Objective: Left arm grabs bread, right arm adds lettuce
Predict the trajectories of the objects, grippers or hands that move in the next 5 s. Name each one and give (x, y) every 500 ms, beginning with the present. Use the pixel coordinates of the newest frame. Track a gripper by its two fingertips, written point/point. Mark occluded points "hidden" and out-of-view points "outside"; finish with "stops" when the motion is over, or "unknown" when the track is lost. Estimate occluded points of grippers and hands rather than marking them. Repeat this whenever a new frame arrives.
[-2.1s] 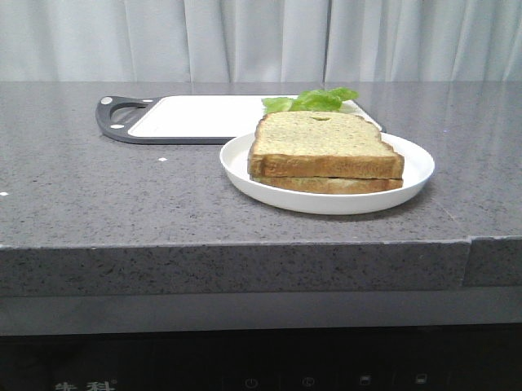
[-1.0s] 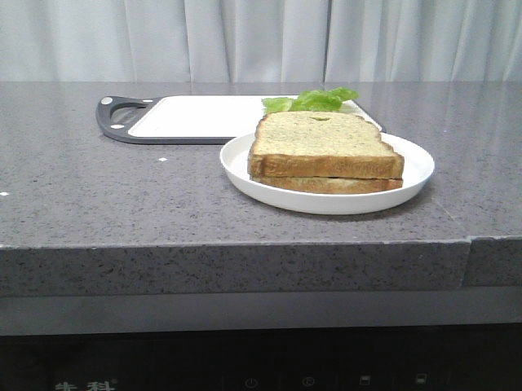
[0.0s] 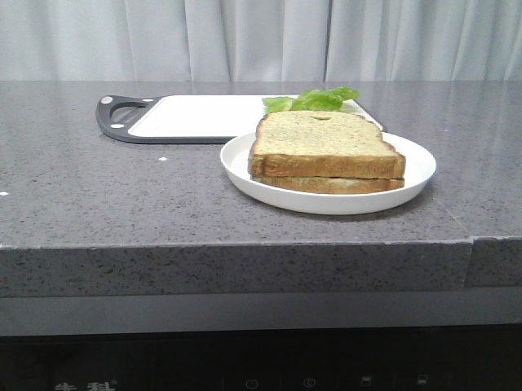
thick bread slice: (325, 145) (325, 145) (325, 145) (324, 145) (319, 144) (314, 143) (304, 135) (256, 81) (152, 3) (80, 8) (10, 14)
round white plate: (327, 171) (327, 171) (327, 171) (327, 171) (324, 170) (321, 170) (318, 169) (312, 168) stops
bread slice: (325, 163) (325, 163) (325, 163) (325, 163) (321, 162) (318, 162) (313, 161) (307, 160) stops
left gripper: outside outside outside (202, 97)/(297, 82) (222, 111)/(289, 99) (242, 125)/(280, 116) (255, 123)/(269, 116) (243, 74)/(256, 67) outside outside outside

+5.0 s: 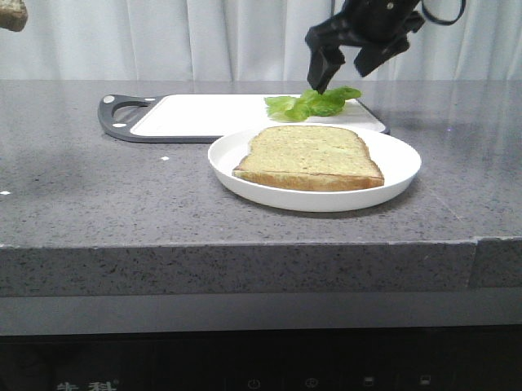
thick bread slice: (10, 14) (11, 14) (11, 14) (11, 14) (11, 14) (11, 14) (12, 14) (30, 27) (339, 3) (347, 103) (316, 106)
green lettuce leaf: (312, 104) (316, 91) (320, 77) (313, 50) (316, 110) (314, 130) (316, 138) (316, 138) (316, 138) (314, 142) (314, 143)
left gripper: outside outside outside outside outside outside outside outside outside (291, 87)/(304, 73) (265, 93)/(276, 79)
right gripper: (317, 90)/(361, 74) (325, 82)/(351, 75) (333, 73)/(341, 75) (333, 46)/(347, 52) (337, 108)/(349, 114) (329, 119)/(342, 126) (325, 91)/(338, 99) outside outside outside outside

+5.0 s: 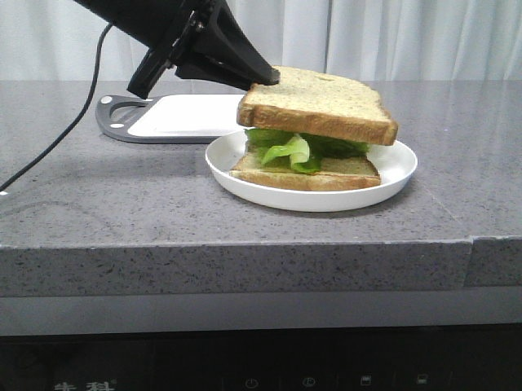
thick bread slice: (316, 106) (316, 116) (319, 119) stops
left gripper: (265, 93)/(277, 78) (242, 96)/(273, 74) outside outside outside outside outside outside outside outside outside

